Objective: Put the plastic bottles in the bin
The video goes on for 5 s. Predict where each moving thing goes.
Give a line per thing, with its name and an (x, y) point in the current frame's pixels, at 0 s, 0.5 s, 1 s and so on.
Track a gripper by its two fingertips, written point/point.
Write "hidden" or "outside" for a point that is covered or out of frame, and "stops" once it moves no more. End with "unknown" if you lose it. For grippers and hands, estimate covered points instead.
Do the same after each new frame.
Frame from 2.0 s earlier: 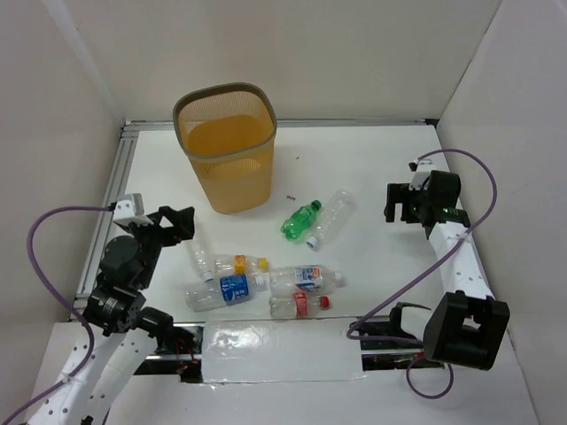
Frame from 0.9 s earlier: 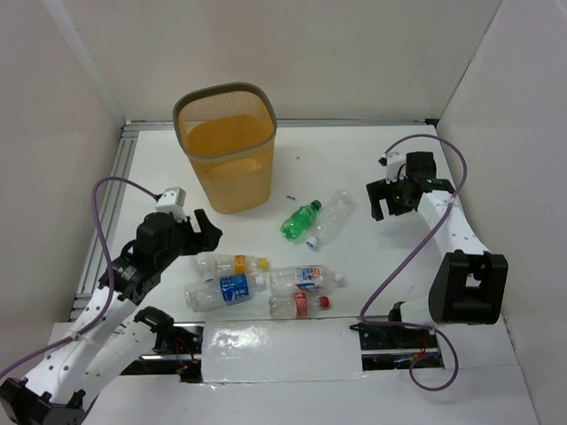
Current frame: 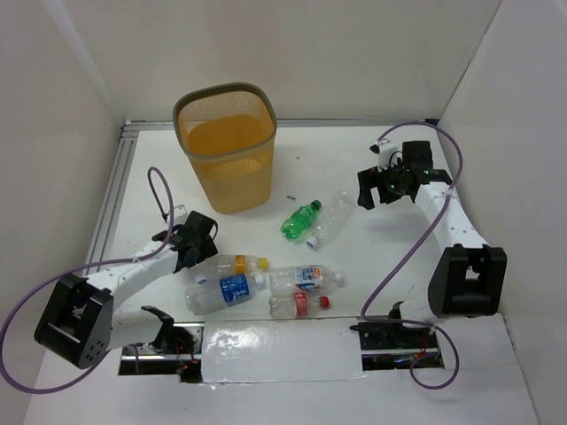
slim clear bottle with white cap: (198, 254) (182, 206) (187, 133) (216, 97) (242, 160) (241, 168) stops
clear unlabelled bottle with blue cap: (330, 219) (330, 219) (330, 219) (330, 219) (330, 219) (325, 208) (307, 147) (262, 107) (242, 153) (239, 159) (239, 159)
robot's left gripper: (182, 263)/(206, 251) (182, 238)/(202, 227) (184, 155)/(208, 149) (209, 110)/(236, 102) (203, 103)/(237, 99) (204, 210)/(234, 220) (230, 241)/(253, 261) (246, 263)/(261, 292) (245, 262)/(259, 291) (247, 270)/(257, 298) (244, 275)/(253, 300)
robot's right gripper: (358, 202)/(382, 192) (347, 206)/(353, 177) (339, 210)/(337, 179) (340, 208)/(333, 178) (340, 223)/(325, 198) (338, 225)/(330, 215) (324, 167)/(321, 148) (246, 117)/(245, 93) (228, 125)/(233, 99) (331, 73)/(349, 52) (361, 116)/(375, 95)

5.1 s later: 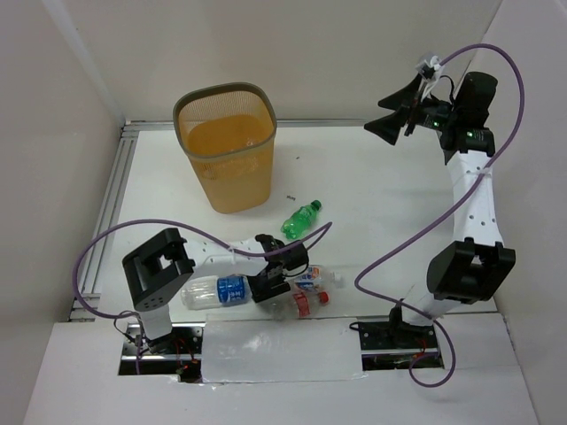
large bottle with blue label: (220, 291) (217, 292) (231, 244) (236, 145) (228, 119) (224, 161) (227, 163) (227, 163) (227, 163) (225, 165) (217, 170)
green bottle: (300, 220) (300, 220) (300, 220) (300, 220) (300, 220) (300, 220) (305, 213) (331, 168) (286, 99) (236, 137) (252, 161)
robot's left gripper: (247, 273)/(255, 296) (247, 274)/(253, 285) (274, 231)/(282, 244) (221, 89)/(238, 95) (202, 69)/(223, 67) (202, 99)/(240, 100) (215, 239)/(247, 247) (236, 245)/(260, 267) (238, 247)/(254, 273) (229, 249)/(244, 274) (238, 256)/(248, 274)
robot's right gripper: (364, 124)/(377, 102) (364, 140)/(376, 116) (364, 157)/(375, 136) (339, 214)/(343, 191) (322, 227)/(322, 197) (309, 232)/(299, 205) (298, 232)/(290, 218) (326, 178)/(325, 159) (265, 111)/(265, 82) (219, 125)/(224, 93) (303, 90)/(319, 62)

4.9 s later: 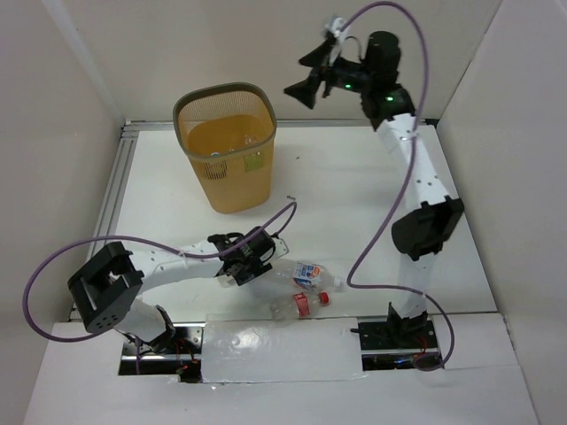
small bottle with yellow cap: (241, 269) hidden (255, 151) (222, 96) (226, 166) stops
bottle with white, blue and orange label: (303, 274) (303, 274) (303, 274) (303, 274) (303, 274) (303, 274) (312, 254) (312, 145) (267, 100) (240, 140) (230, 152)
robot's left gripper: (236, 258)/(245, 275) (241, 239)/(254, 257) (242, 150)/(264, 163) (210, 95)/(236, 96) (205, 92)/(241, 97) (203, 191)/(233, 211) (238, 237)/(259, 259) (275, 274)/(291, 303) (276, 275)/(296, 301) (271, 284)/(291, 310) (275, 289)/(290, 315)
robot's right gripper: (282, 90)/(296, 63) (346, 160)/(346, 159) (321, 234)/(324, 210) (317, 246)/(319, 219) (306, 270)/(307, 243) (293, 285)/(296, 257) (302, 258)/(306, 243) (320, 153)/(327, 134) (244, 107)/(252, 87) (227, 114)/(243, 87) (353, 98)/(377, 81)

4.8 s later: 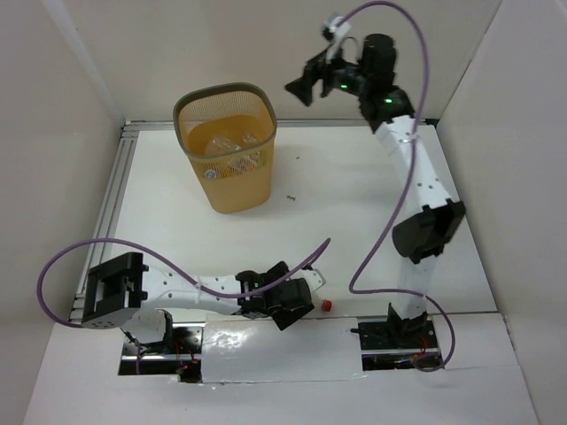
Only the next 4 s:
small bottle with red cap and label: (300, 306) (316, 296) (319, 285) hidden hidden (309, 219) (280, 162) (248, 114) (241, 135)
robot's left gripper: (271, 287)/(288, 313) (283, 297)/(290, 309) (291, 299)/(291, 299) (301, 270)/(314, 298) (306, 264)/(316, 286) (305, 263)/(312, 277) (277, 157)/(291, 168) (219, 110)/(237, 112) (238, 103)/(272, 114)
robot's right gripper: (286, 86)/(306, 64) (363, 168)/(379, 155) (363, 196)/(376, 181) (362, 208)/(376, 189) (366, 212)/(381, 192) (368, 214)/(383, 195) (378, 209)/(382, 204) (363, 222)/(368, 215) (362, 224)/(381, 207)

